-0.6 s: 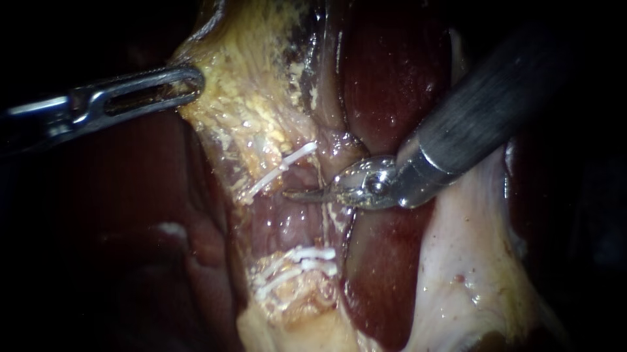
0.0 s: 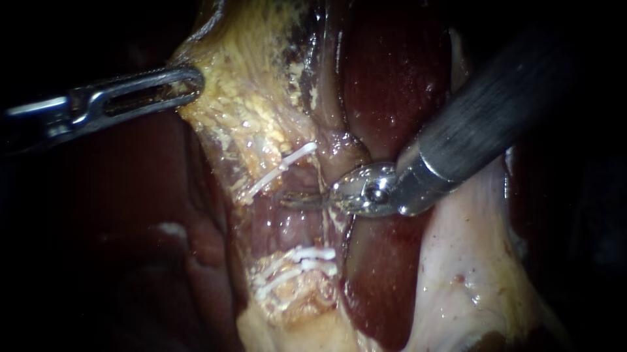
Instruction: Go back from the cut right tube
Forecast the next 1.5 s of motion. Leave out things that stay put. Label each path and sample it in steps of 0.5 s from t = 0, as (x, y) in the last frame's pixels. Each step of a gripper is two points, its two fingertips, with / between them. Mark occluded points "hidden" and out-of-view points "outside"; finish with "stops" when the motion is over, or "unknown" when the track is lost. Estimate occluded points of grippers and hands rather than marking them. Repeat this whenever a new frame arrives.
right gripper: (282, 198)/(279, 204) (291, 184)/(277, 217) (327, 179)/(324, 222) (362, 174)/(371, 228)

